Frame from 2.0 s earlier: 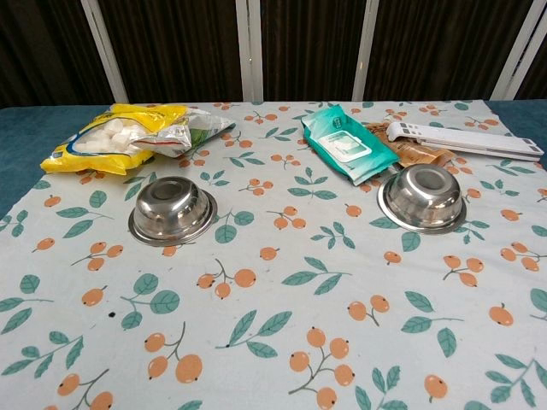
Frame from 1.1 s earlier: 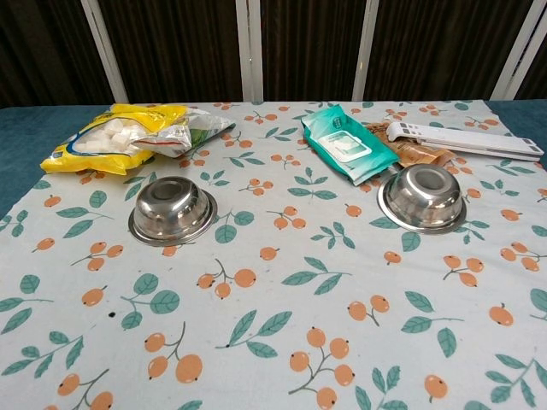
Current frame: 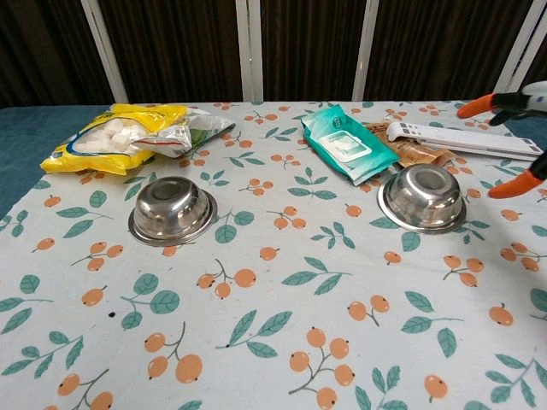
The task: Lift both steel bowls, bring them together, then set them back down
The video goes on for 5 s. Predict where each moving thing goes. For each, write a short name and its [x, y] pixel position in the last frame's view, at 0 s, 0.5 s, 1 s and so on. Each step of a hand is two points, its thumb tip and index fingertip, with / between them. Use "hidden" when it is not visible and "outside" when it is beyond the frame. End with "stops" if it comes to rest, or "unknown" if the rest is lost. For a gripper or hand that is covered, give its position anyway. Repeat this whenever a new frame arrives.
steel bowl: [422, 199] [422, 199] [422, 199] [421, 205] [421, 207] [419, 206] [417, 200] [442, 159] [481, 132] [500, 123] [505, 122]
left robot hand: outside outside outside outside outside outside outside [0, 181]/[56, 118] [95, 208]/[140, 148] [153, 226]/[189, 169] [170, 233]/[203, 176]
right robot hand: [490, 194]/[458, 114] [409, 206]/[389, 137] [424, 222]/[403, 158] [419, 231]/[400, 166] [418, 234]/[400, 172] [416, 231]/[397, 173] [415, 226]/[395, 167] [441, 185]/[420, 124] [479, 159]/[458, 97] [499, 151]/[479, 89] [505, 149]/[485, 88]

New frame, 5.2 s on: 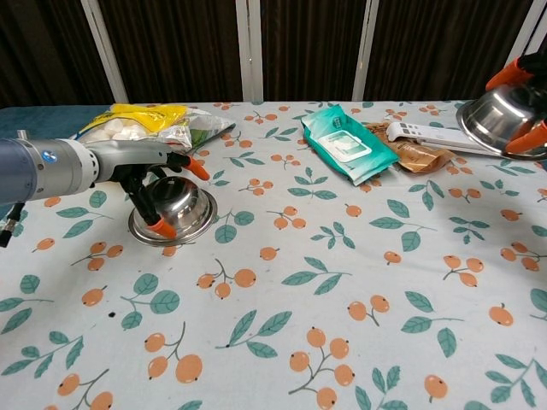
steel bowl: [173, 211] [173, 212] [171, 208] [170, 200] [168, 119] [154, 67] [171, 42] [201, 47] [237, 62] [253, 62] [256, 60]
steel bowl: [507, 122] [509, 121] [513, 120] [516, 116] [498, 75] [480, 27] [447, 26] [408, 38] [367, 46] [337, 55] [317, 66]
left robot hand: [174, 235]/[207, 178] [172, 236]/[202, 185] [175, 232]/[203, 184] [178, 220]/[203, 176] [176, 134]/[196, 82] [160, 71]/[172, 19] [181, 41]/[188, 0] [212, 52]/[217, 0] [246, 78]/[244, 0] [262, 79]/[256, 0] [267, 74]/[254, 0]
right robot hand: [507, 149]/[487, 88] [509, 148]/[490, 86] [512, 147]/[494, 87] [516, 143]/[497, 83] [497, 95]/[485, 36] [484, 35]/[487, 0] [461, 14]/[475, 0] [418, 32]/[437, 0] [369, 43]/[388, 3] [337, 55]/[352, 12] [318, 67]/[334, 24]

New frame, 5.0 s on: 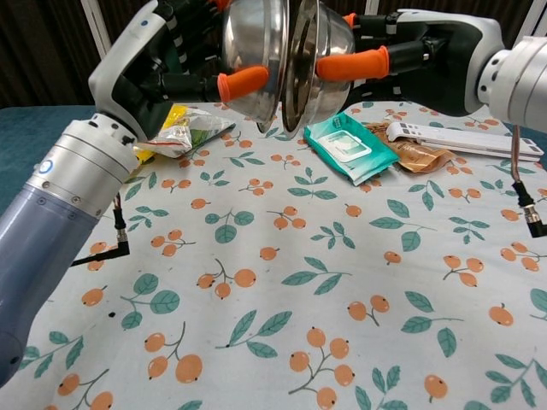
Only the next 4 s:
steel bowl: [256, 60] [268, 73] [278, 73] [211, 49] [137, 120] [116, 178] [134, 204] [144, 212] [144, 212]
steel bowl: [317, 66] [317, 73] [320, 77] [396, 57] [468, 97] [453, 142] [451, 174] [444, 196] [438, 202]
left robot hand: [267, 74]/[254, 0] [278, 91]/[275, 1] [287, 93]/[284, 1] [216, 72]/[215, 0] [138, 141]/[167, 73] [125, 192]/[145, 141] [158, 210]/[173, 152] [173, 190]/[188, 122] [100, 153]/[119, 75]
right robot hand: [318, 67]/[334, 24] [316, 73]/[332, 29] [320, 76]/[333, 30] [401, 67]/[402, 10] [476, 129]/[441, 59] [471, 172]/[422, 110] [473, 203]/[419, 147] [469, 213]/[414, 148] [495, 170]/[460, 93]

